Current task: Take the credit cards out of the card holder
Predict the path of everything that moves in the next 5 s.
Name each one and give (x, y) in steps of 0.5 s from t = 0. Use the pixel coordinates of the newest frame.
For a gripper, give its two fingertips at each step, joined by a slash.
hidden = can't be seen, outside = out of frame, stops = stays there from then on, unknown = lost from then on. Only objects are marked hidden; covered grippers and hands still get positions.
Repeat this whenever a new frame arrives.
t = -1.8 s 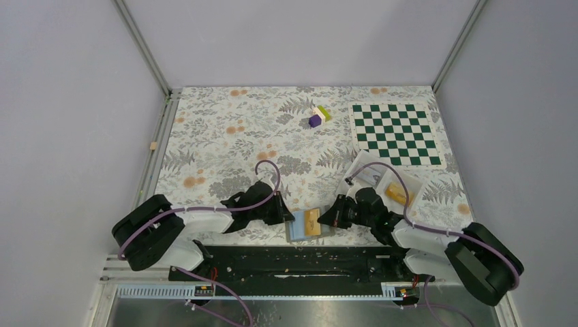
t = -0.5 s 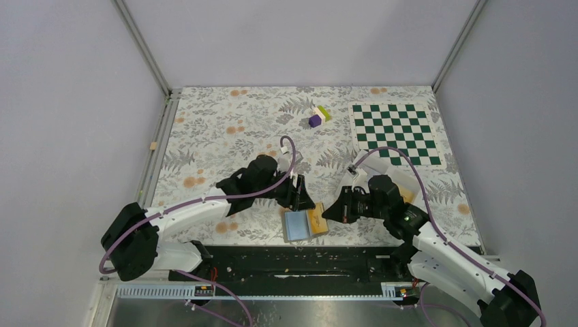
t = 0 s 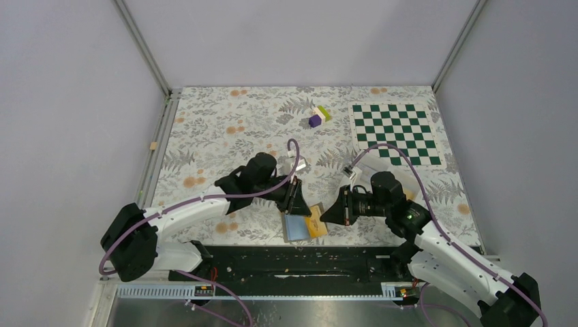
orange credit card: (315, 221) (329, 205) (336, 177) (342, 171) (344, 167) (347, 164) (347, 165) (349, 166) (354, 167) (371, 171) (397, 187)
robot's left gripper: (310, 212)/(312, 213) (322, 196)/(322, 196) (327, 173)/(327, 173) (335, 168)/(335, 168) (337, 166)/(337, 166) (337, 163)/(337, 163) (336, 164)/(336, 164) (335, 165)/(335, 165) (333, 166)/(333, 166) (328, 174)/(328, 166) (315, 178)/(319, 170)
robot's right gripper: (320, 218)/(320, 218) (330, 199)/(339, 197) (340, 184)/(352, 183) (345, 175)/(361, 173) (344, 172)/(361, 176) (345, 175)/(354, 178) (343, 172)/(353, 176) (350, 171)/(355, 173) (356, 171)/(356, 171) (382, 172)/(382, 172) (402, 182)/(402, 182)

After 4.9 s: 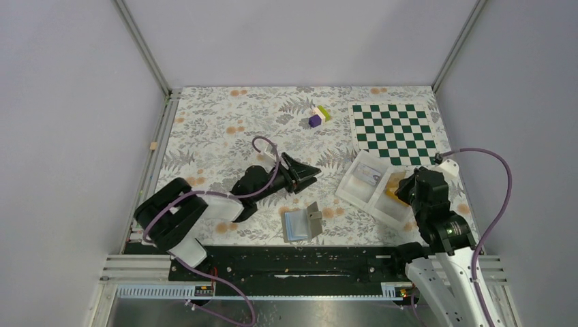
robot's left gripper: (317, 178)/(320, 170) (306, 182)/(313, 176) (303, 184)/(311, 179) (302, 184)/(310, 180) (302, 185)/(310, 180) (301, 184)/(309, 179) (288, 188)/(299, 183) (276, 207)/(288, 203) (266, 213)/(278, 207) stops
robot's right gripper: (402, 181)/(402, 181) (409, 183)/(409, 183) (403, 180)/(403, 180) (402, 181)/(402, 181) (402, 183)/(402, 183) (404, 181)/(410, 186) (411, 170)/(419, 177) (349, 187)/(353, 188) (289, 231)/(303, 223) (284, 228)/(302, 217) (304, 223)/(306, 222)

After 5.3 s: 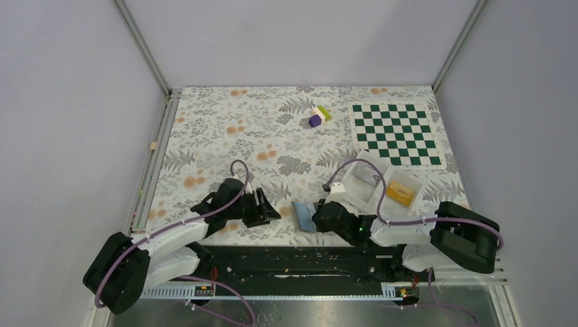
robot's left gripper: (270, 220)/(280, 216) (280, 223)/(292, 219) (285, 220)/(290, 219) stops
robot's right gripper: (313, 217)/(313, 217) (310, 219)/(310, 219) (310, 220)/(310, 220) (307, 217)/(314, 217) (300, 211)/(312, 210) (289, 223)/(306, 219) (292, 222)/(306, 219) (288, 225)/(304, 221) (291, 227)/(304, 223) (296, 223)/(306, 221) (299, 222)/(307, 220)

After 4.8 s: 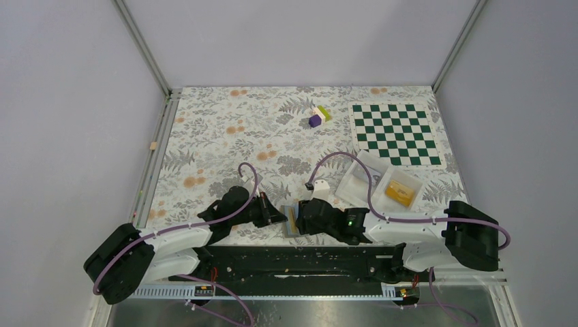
orange credit card: (295, 220) (296, 220) (297, 221) (297, 222) (294, 226) (294, 225) (296, 224) (297, 224) (297, 224) (300, 222) (307, 219)
robot's right gripper: (297, 223)/(306, 221) (302, 221)/(309, 220) (311, 220)/(319, 218) (308, 218)/(317, 215) (296, 221)/(302, 220) (297, 225)/(303, 224) (297, 225)/(303, 225) (302, 223)/(303, 223) (300, 223)/(301, 223) (303, 220)/(303, 220) (310, 218)/(310, 218)

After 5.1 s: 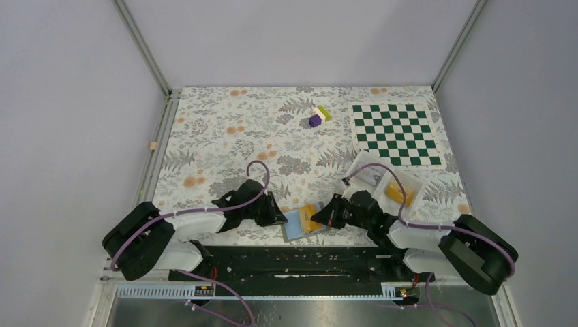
orange credit card: (309, 219) (310, 218) (311, 217) (309, 213) (310, 209) (309, 212) (307, 220) (307, 231) (306, 235) stops
robot's left gripper: (284, 221)/(287, 220) (281, 221)/(286, 220) (283, 214)/(289, 212) (292, 211)/(298, 209) (302, 211)/(305, 210) (308, 209)/(308, 209) (302, 222)/(302, 222) (303, 231)/(303, 231) stops
robot's right gripper: (312, 217)/(312, 217) (317, 218)/(317, 218) (316, 216)/(316, 216) (315, 212)/(315, 212) (316, 209)/(316, 209) (315, 213)/(317, 213) (319, 212)/(324, 208) (313, 226)/(318, 221) (309, 225)/(313, 221) (311, 223)/(315, 219) (310, 223)/(311, 222)

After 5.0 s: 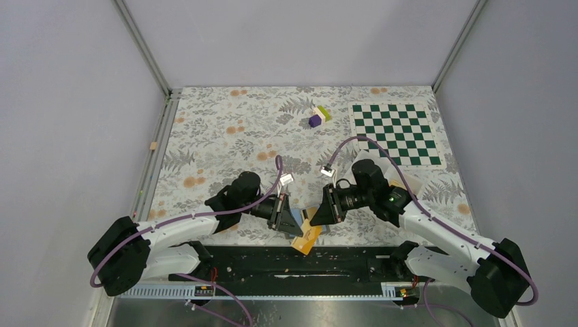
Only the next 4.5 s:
orange credit card: (306, 238) (309, 231) (328, 207) (370, 189) (400, 188) stops
robot's left gripper: (303, 233)/(303, 233) (301, 233)/(303, 234) (289, 210)/(303, 212) (262, 197)/(283, 204) (257, 199)/(279, 206) stops
robot's right gripper: (310, 223)/(311, 222) (309, 224)/(309, 224) (331, 191)/(331, 191) (379, 177)/(379, 177) (411, 178)/(411, 178) (410, 177)/(410, 177) (407, 178)/(407, 178) stops

